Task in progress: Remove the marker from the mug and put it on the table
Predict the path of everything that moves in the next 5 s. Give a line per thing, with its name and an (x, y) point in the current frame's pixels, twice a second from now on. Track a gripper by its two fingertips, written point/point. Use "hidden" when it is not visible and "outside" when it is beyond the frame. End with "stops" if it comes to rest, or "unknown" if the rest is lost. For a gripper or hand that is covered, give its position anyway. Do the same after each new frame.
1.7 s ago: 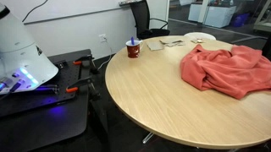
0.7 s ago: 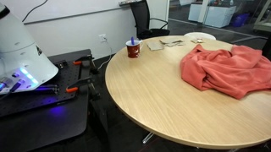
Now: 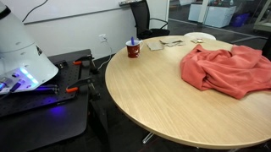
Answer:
gripper: outside outside outside/(109, 2) (126, 0)/(109, 3) (132, 9)/(116, 11) (134, 19)/(120, 21) (137, 27)/(124, 28) (137, 27)/(124, 29) (138, 31)/(126, 33) (136, 38)/(130, 39) (137, 40)/(132, 41)

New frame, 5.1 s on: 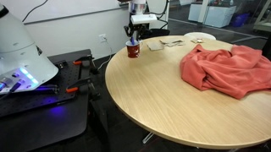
white marker with purple cap: (134, 46) (134, 46) (135, 46) (136, 46) (136, 45) (134, 41) (131, 33) (133, 27) (136, 24) (145, 29) (154, 40)
gripper: (137, 40)/(131, 41) (137, 43)/(131, 44) (137, 44)/(133, 45) (137, 45)/(135, 46) (136, 45)/(134, 45) (134, 39)/(132, 39) (131, 31)/(129, 31) (131, 24)/(129, 25) (137, 23)/(135, 24) (146, 29)/(144, 29) (157, 38)/(154, 39)

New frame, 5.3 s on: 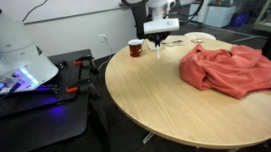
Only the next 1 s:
white marker with purple cap: (158, 47) (156, 53) (154, 59)
gripper: (159, 46)/(156, 46) (160, 52)/(157, 52) (164, 49)/(153, 49)

